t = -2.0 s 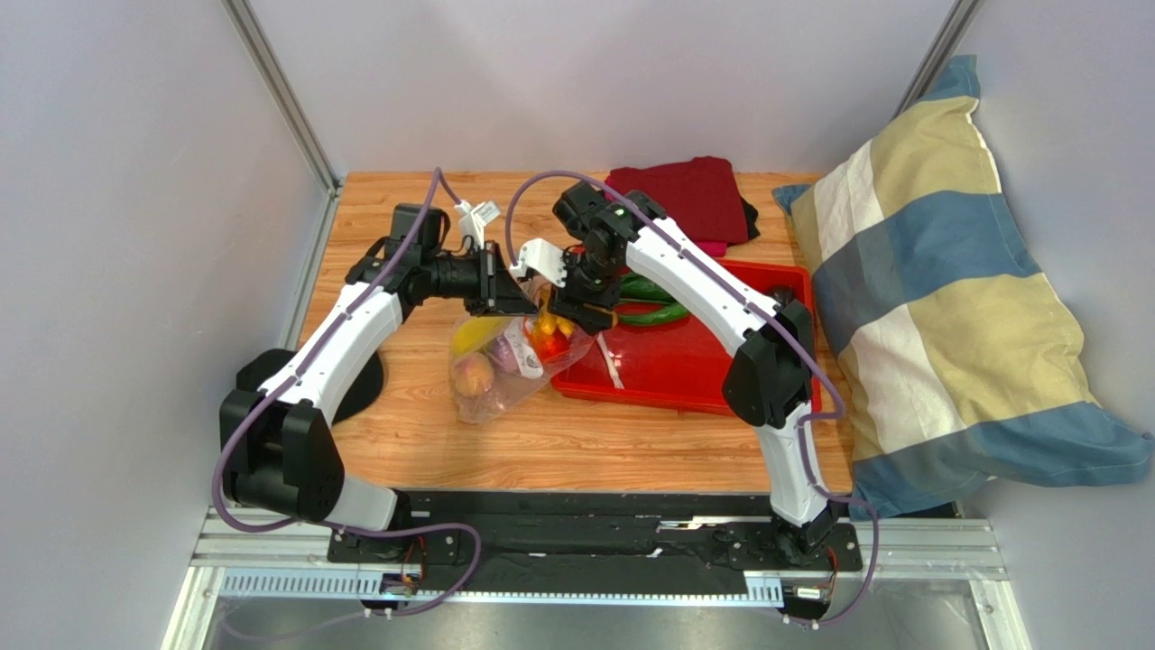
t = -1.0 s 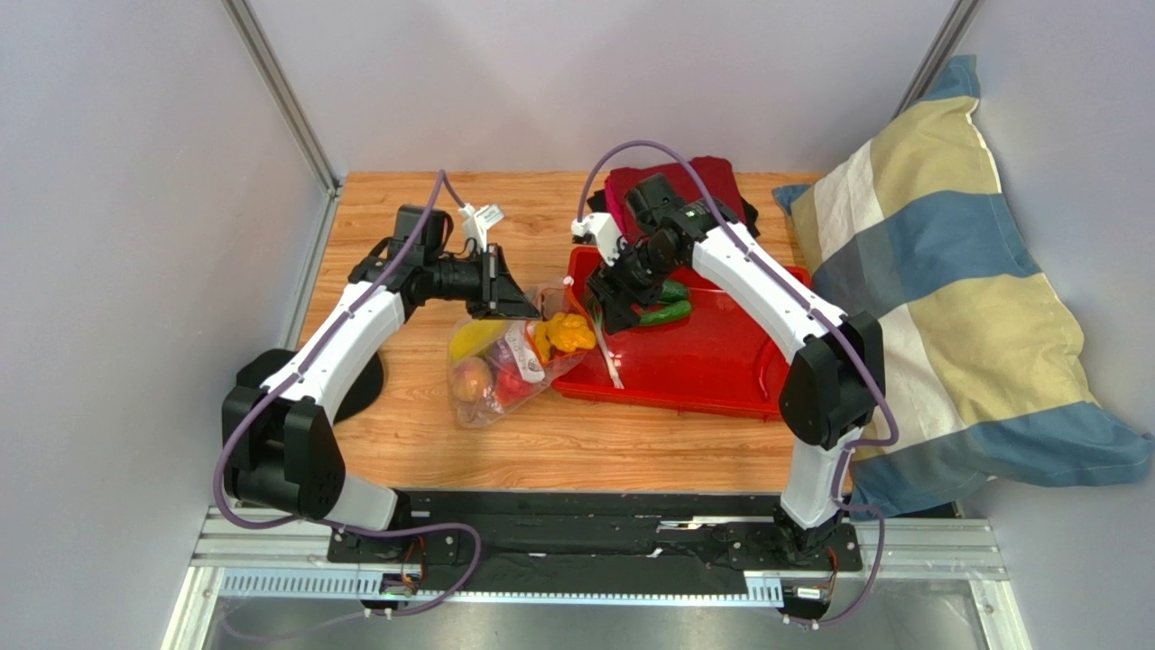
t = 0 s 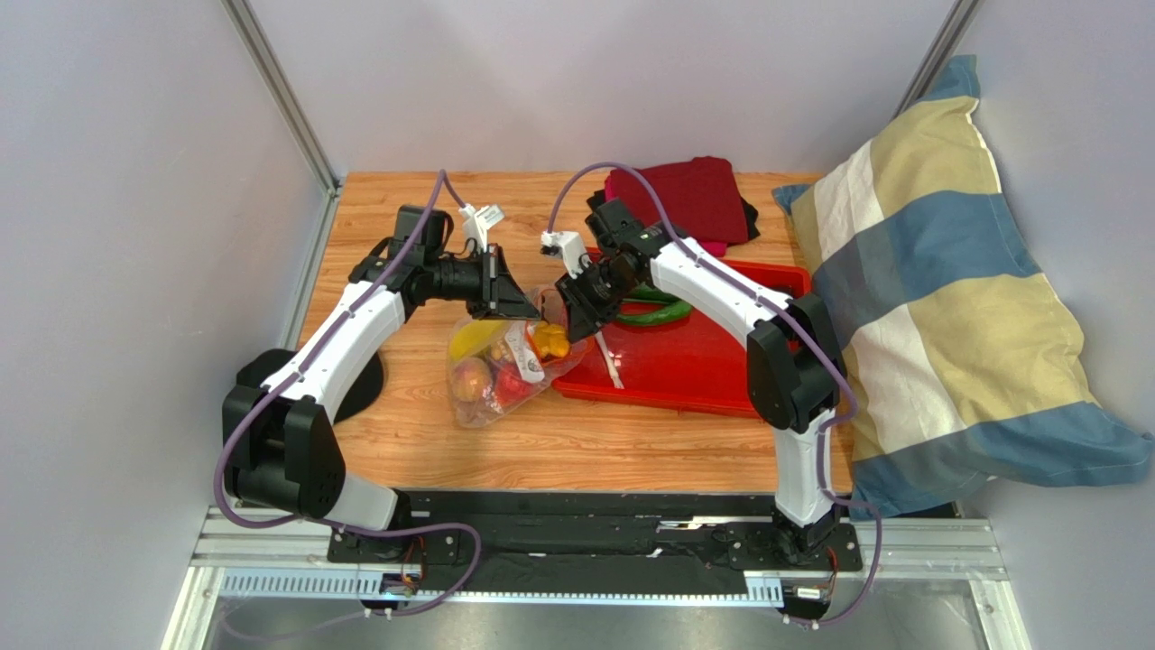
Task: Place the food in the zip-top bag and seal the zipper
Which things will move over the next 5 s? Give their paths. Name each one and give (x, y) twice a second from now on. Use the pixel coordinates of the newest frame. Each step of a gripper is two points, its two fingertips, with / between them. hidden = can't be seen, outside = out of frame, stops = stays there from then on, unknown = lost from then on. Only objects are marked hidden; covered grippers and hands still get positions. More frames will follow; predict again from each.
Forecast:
clear zip-top bag: (514, 358) (514, 356) (513, 354) (505, 346) (496, 337) (500, 340) (503, 344) (503, 343) (497, 341) (487, 346) (482, 359)
lumpy orange food: (550, 339) (542, 345) (535, 346) (514, 340) (489, 333) (489, 338) (490, 342) (492, 341) (494, 340) (493, 342) (491, 352)
red apple: (511, 381) (511, 381) (508, 380) (493, 378) (475, 378) (474, 380) (475, 380) (475, 381) (465, 380) (447, 380) (438, 384)
yellow banana: (476, 338) (475, 338) (474, 338) (482, 343) (499, 349) (503, 352) (506, 354) (508, 354) (515, 354) (522, 360) (523, 374)
purple onion: (500, 356) (498, 356) (497, 356) (498, 358) (503, 362) (505, 364) (508, 362) (510, 359) (502, 361) (487, 369) (478, 381)
dark grape bunch: hidden hidden hidden (529, 325) (527, 349) (527, 351) (527, 349) (528, 343) (524, 340) (514, 348) (511, 365)
robot's left gripper: (541, 315)/(541, 315) (541, 316)/(541, 316) (538, 317)/(538, 317) (490, 280)/(502, 285) (470, 281)/(495, 307) (496, 270)/(517, 291) (513, 322)/(532, 343) (508, 315)/(527, 335) (509, 324)/(509, 324) (492, 333)/(492, 333) (485, 350)/(485, 350)
robot's right gripper: (573, 339)/(577, 334) (584, 334)/(596, 327) (581, 333)/(588, 330) (551, 305)/(551, 305) (525, 312)/(525, 312) (525, 318)/(525, 318) (520, 309)/(520, 309) (517, 303)/(517, 303) (518, 289)/(534, 297) (571, 317)/(586, 293) (567, 334)/(563, 291)

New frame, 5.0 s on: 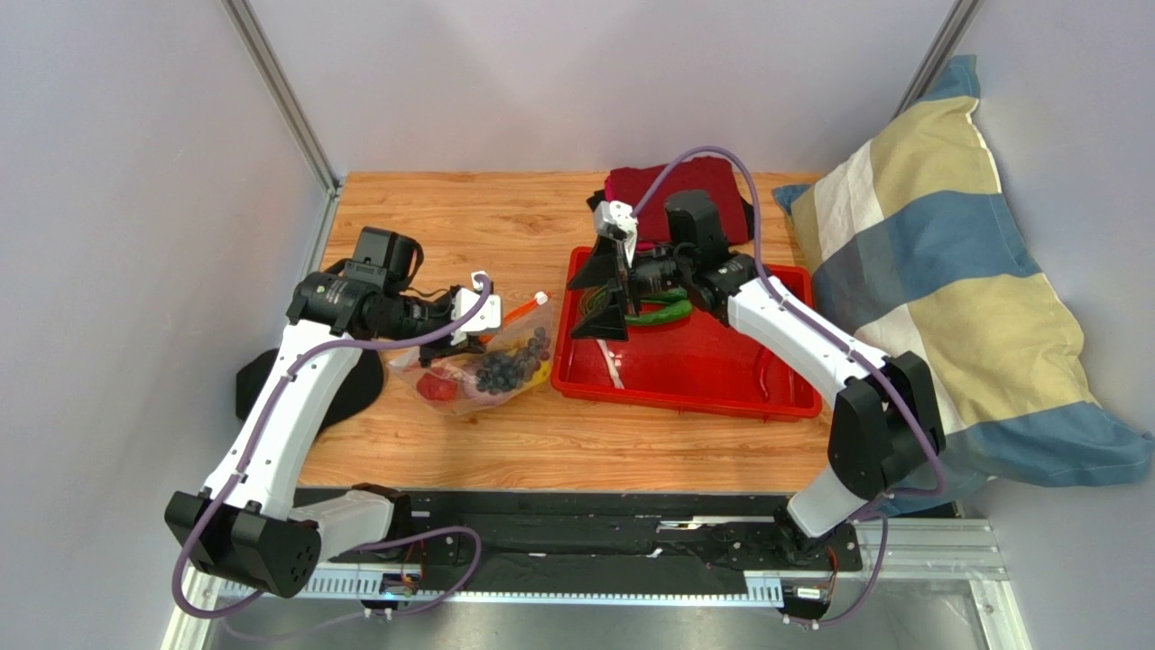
lumpy orange food: (491, 352) (493, 352) (493, 352) (498, 336) (498, 334) (489, 331) (484, 330) (468, 337) (472, 341) (483, 343) (484, 340)
red apple: (439, 385) (435, 381) (438, 385) (447, 344) (448, 343) (446, 352) (444, 357) (424, 363) (424, 370) stops
robot's left gripper: (486, 350)/(486, 350) (485, 349)/(485, 349) (488, 331)/(490, 352) (530, 283)/(539, 314) (543, 303)/(543, 304) (505, 299)/(505, 300) (462, 303)/(462, 303) (436, 314)/(436, 314) (447, 315)/(447, 315) (466, 318)/(466, 318) (459, 317)/(459, 317)
robot's right gripper: (568, 334)/(565, 290) (548, 323)/(546, 309) (541, 314)/(541, 314) (539, 314)/(539, 314) (539, 313)/(539, 313) (544, 306)/(544, 306) (553, 300)/(553, 300) (567, 292)/(567, 292) (539, 299)/(539, 251) (494, 334)/(490, 295) (502, 324)/(502, 324)

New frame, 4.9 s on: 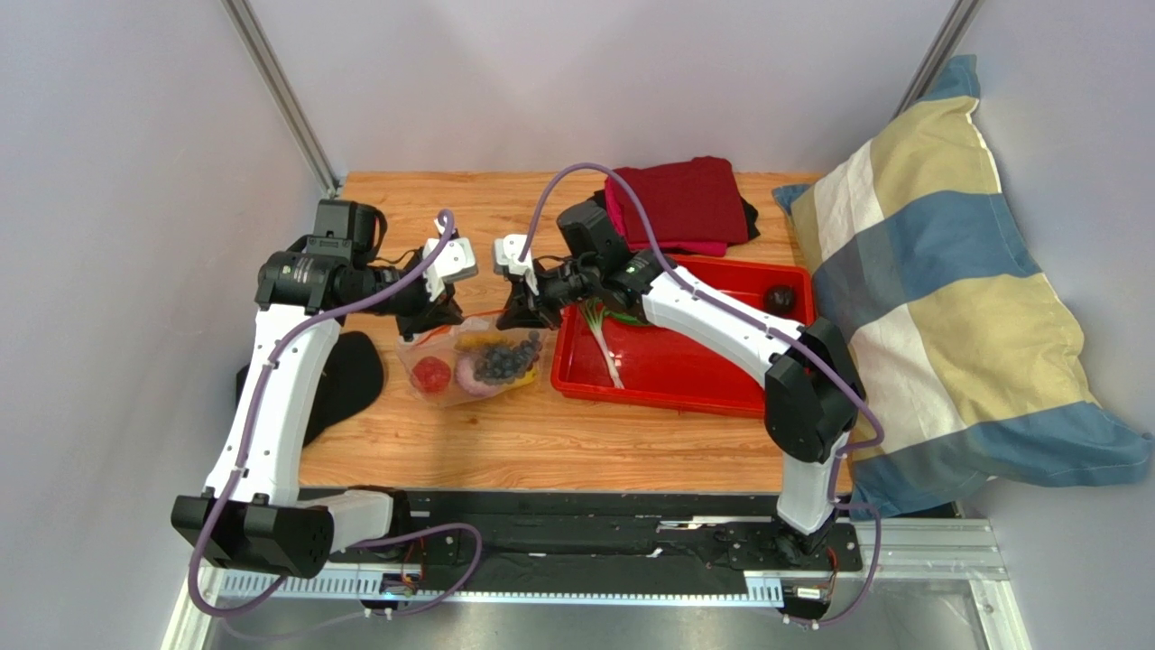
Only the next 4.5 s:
clear zip-top bag: (473, 356) (491, 350) (496, 345) (500, 337) (497, 336) (480, 294) (460, 314) (462, 350) stops
lumpy orange food: (482, 341) (498, 334) (503, 329) (513, 324) (509, 323) (493, 280) (479, 301) (482, 332) stops
red apple: (431, 374) (444, 361) (446, 350) (452, 344) (453, 350) (437, 313) (423, 318) (426, 347) stops
yellow banana: (516, 374) (523, 374) (523, 370) (525, 354) (527, 355) (518, 322) (485, 293) stops
peach: hidden hidden hidden hidden hidden (445, 325) (435, 291) (430, 314) stops
purple onion: (475, 374) (487, 365) (487, 359) (496, 349) (496, 352) (478, 314) (453, 314) (453, 334) stops
dark grape bunch: (507, 359) (520, 356) (520, 354) (525, 342) (525, 343) (507, 301) (493, 318) (498, 345) stops
robot's left gripper: (460, 317)/(460, 317) (442, 314)/(442, 314) (427, 306)/(427, 306) (445, 296)/(445, 296) (433, 291)/(436, 296) (370, 218)/(415, 238) (361, 224)/(406, 236) (383, 261)/(423, 268) (405, 268)/(448, 284) (432, 310)/(472, 329)
robot's right gripper: (500, 323)/(500, 323) (530, 314)/(530, 314) (536, 316)/(536, 316) (534, 306)/(534, 306) (530, 307)/(530, 307) (490, 237)/(490, 237) (482, 341)/(482, 341) (484, 407)/(484, 367) (599, 265)/(627, 226) (685, 311)/(723, 290)

